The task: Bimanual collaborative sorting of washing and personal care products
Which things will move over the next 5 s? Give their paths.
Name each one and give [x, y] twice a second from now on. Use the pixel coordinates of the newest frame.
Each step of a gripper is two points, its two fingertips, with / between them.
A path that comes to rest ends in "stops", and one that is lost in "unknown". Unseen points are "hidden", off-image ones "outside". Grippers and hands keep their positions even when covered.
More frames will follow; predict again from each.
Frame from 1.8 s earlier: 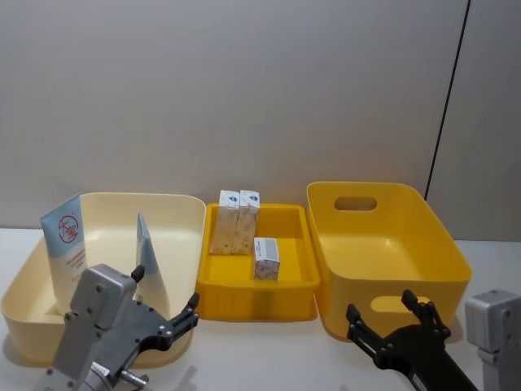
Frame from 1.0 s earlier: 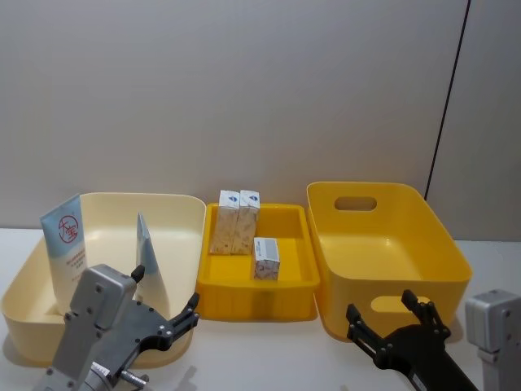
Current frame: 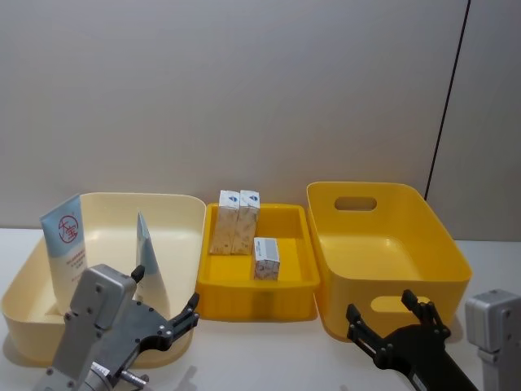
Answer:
robot's right gripper: [351, 308]/[405, 292] [349, 307]/[403, 291] [326, 288]/[380, 273] [304, 262]/[358, 251] [275, 248]/[326, 240] [256, 246]/[306, 238] [251, 245]/[300, 237] [247, 251]/[296, 244] [247, 254]/[295, 249] [243, 259]/[289, 254] [242, 259]/[283, 254]

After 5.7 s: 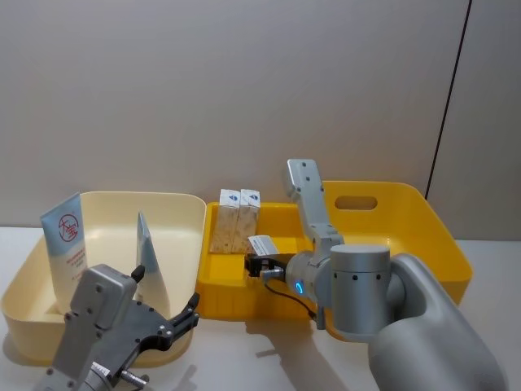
patterned tissue pack: [261, 270] [261, 270] [260, 268] [255, 231] [271, 171] [317, 129] [343, 157] [369, 186] [383, 200] [390, 204] [388, 216]
robot's right gripper: [252, 258]/[271, 255] [252, 257]/[271, 255] [250, 255]/[269, 253] [245, 216]/[264, 214] [256, 152]/[277, 151] [316, 104]/[339, 103] [362, 128]/[384, 127] [371, 170]/[392, 169] [376, 185]/[397, 184] [384, 188]/[405, 187] [385, 190]/[406, 189]

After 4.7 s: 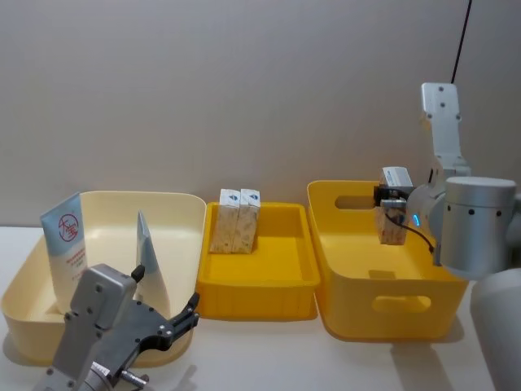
patterned tissue pack: [393, 206] [384, 225] [372, 249] [369, 266] [365, 283] stops
robot's left gripper: [142, 267]/[194, 294] [142, 267]/[194, 294] [142, 267]/[194, 294] [142, 267]/[194, 294] [138, 264]/[191, 291] [122, 252]/[176, 275] [114, 244]/[168, 264] [112, 238]/[165, 255] [118, 229]/[168, 245] [128, 224]/[168, 238] [141, 226]/[158, 232]
robot's right gripper: [385, 188]/[406, 188] [380, 195]/[401, 194] [365, 205]/[393, 204] [353, 209]/[399, 207] [347, 191]/[397, 188] [336, 177]/[388, 173] [331, 176]/[383, 171] [330, 179]/[382, 174] [329, 185]/[381, 180] [329, 192]/[380, 186] [329, 194]/[380, 188]

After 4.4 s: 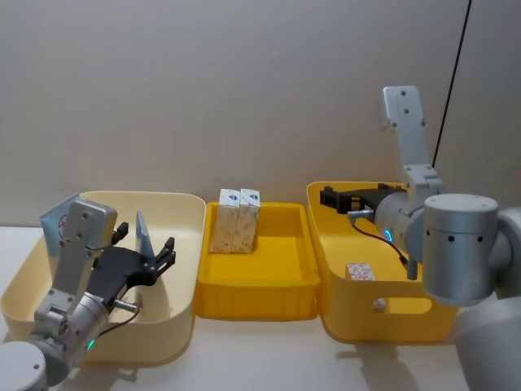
blue and white tube: [151, 273] [148, 270] [146, 268] [147, 264] [149, 259] [149, 242] [150, 218] [152, 205] [159, 198] [162, 191] [160, 181]
robot's left gripper: [126, 224]/[170, 239] [139, 226]/[160, 233] [144, 228]/[154, 231] [144, 228]/[154, 231] [149, 222]/[159, 226] [149, 200]/[159, 204] [149, 176]/[160, 180] [149, 163]/[160, 167] [156, 158]/[167, 162] [160, 151]/[171, 155] [156, 140]/[167, 144]
robot's right gripper: [329, 191]/[380, 186] [329, 194]/[380, 188] [329, 194]/[380, 189] [329, 195]/[380, 189] [329, 195]/[380, 189] [329, 195]/[380, 189] [315, 195]/[365, 185] [280, 204]/[327, 185] [242, 222]/[285, 193] [231, 217]/[275, 190] [220, 221]/[263, 197]

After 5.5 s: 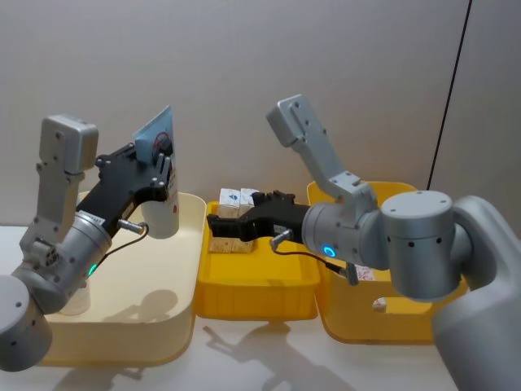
blue and white tube: [157, 176] [162, 178] [169, 175] [176, 172] [182, 170] [188, 169] [190, 169] [190, 169] [193, 167] [195, 166] [245, 146]
robot's left gripper: [155, 137]/[166, 141] [159, 138]/[170, 142] [163, 137]/[173, 141] [174, 132]/[185, 136] [185, 129]/[195, 134] [188, 129]/[198, 134] [188, 129]/[199, 133] [189, 129]/[199, 133] [186, 126]/[204, 134] [174, 120]/[217, 139] [169, 119]/[221, 141]
robot's right gripper: [211, 220]/[253, 196] [199, 219]/[240, 193] [191, 220]/[231, 192] [179, 226]/[219, 198] [170, 220]/[210, 192] [166, 214]/[207, 187] [169, 208]/[201, 187] [171, 206]/[198, 189] [171, 206]/[198, 189] [180, 202]/[206, 185] [224, 179]/[252, 167]

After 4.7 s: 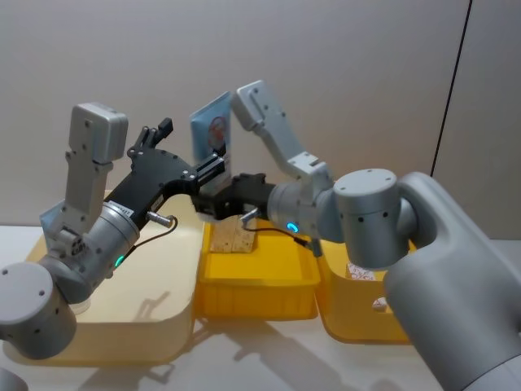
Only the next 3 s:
blue and white tube: [212, 160] [267, 138] [326, 128] [366, 135] [376, 179] [372, 220] [366, 249]
robot's right gripper: [194, 195]/[221, 179] [248, 168]/[276, 157] [309, 150]/[338, 143] [352, 163]/[382, 158] [365, 194]/[393, 189] [358, 229]/[400, 219] [361, 237]/[404, 227]

